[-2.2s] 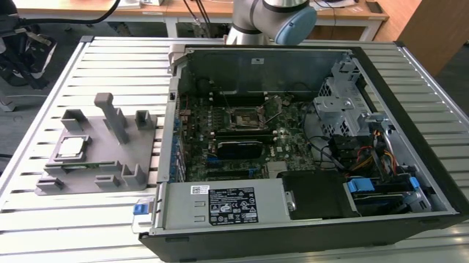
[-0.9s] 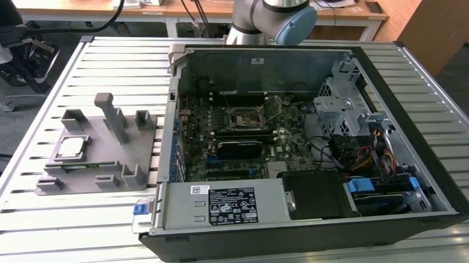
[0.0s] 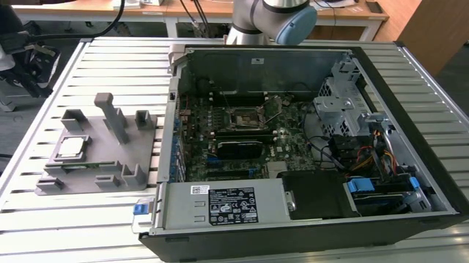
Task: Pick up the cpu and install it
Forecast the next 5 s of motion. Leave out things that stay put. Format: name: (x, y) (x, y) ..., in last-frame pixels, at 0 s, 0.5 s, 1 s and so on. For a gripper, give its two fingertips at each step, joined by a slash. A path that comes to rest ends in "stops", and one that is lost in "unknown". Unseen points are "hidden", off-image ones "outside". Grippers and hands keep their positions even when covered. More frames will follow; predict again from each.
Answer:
gripper: (50, 99)/(44, 99) (55, 101)/(37, 101) (60, 103)/(31, 103) (66, 103)/(24, 103) (69, 103)/(18, 103) (70, 106)/(18, 106) (70, 109)/(19, 110) (68, 112)/(17, 113) (69, 115)/(20, 116) (72, 118)/(23, 119) (74, 121)/(25, 122)

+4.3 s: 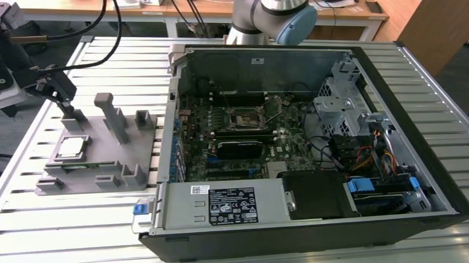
gripper: (71, 117)/(22, 117) (73, 120)/(24, 121) (75, 123)/(27, 125) (77, 126)/(29, 128) (78, 129)/(32, 131) (79, 132)/(36, 134) (79, 134)/(40, 136) (79, 137)/(42, 139) (80, 139)/(45, 141) (81, 142)/(49, 144) (82, 144)/(50, 145)

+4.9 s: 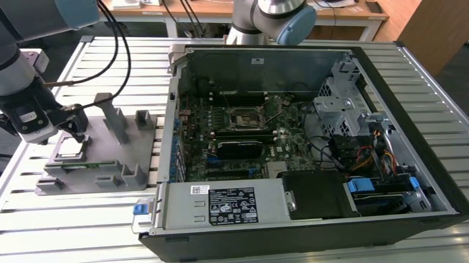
gripper: (82, 143)/(50, 145) (83, 144)/(51, 146) (83, 144)/(52, 146) (84, 145)/(53, 147) (85, 146)/(54, 148) (86, 145)/(56, 147) (87, 146)/(57, 148) (88, 147)/(57, 149) stops

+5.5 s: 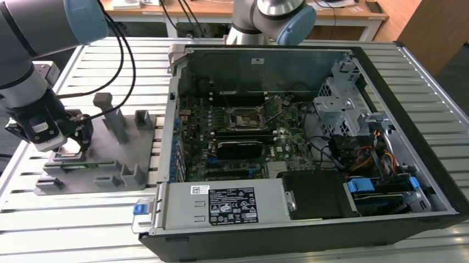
silver square CPU: (71, 147) (71, 147) (71, 147) (71, 147) (71, 147) (71, 147) (71, 147) (71, 147) (70, 146) (66, 142) (64, 140)
gripper: (87, 150)/(60, 151) (86, 150)/(60, 151) (85, 151)/(63, 152) (84, 151)/(63, 151) (85, 150)/(61, 151) (85, 150)/(61, 151) (85, 150)/(60, 151) (84, 150)/(62, 151) (83, 150)/(61, 150) (81, 147)/(59, 148) (79, 144)/(57, 145)

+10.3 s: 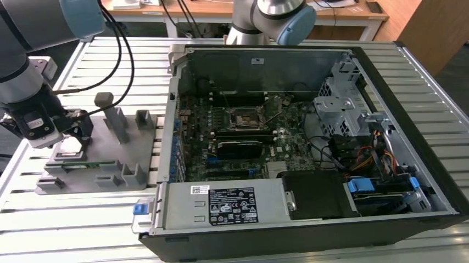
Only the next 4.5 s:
silver square CPU: (71, 146) (71, 146) (71, 146) (71, 146) (69, 144) (66, 141) (61, 135) (54, 129) (49, 122) (44, 117)
gripper: (86, 147)/(55, 148) (87, 147)/(57, 148) (88, 148)/(57, 149) (88, 149)/(58, 150) (84, 149)/(63, 150) (81, 145)/(60, 146) (77, 140)/(55, 141) (72, 134)/(49, 135) (67, 127)/(43, 128) (62, 120)/(37, 120)

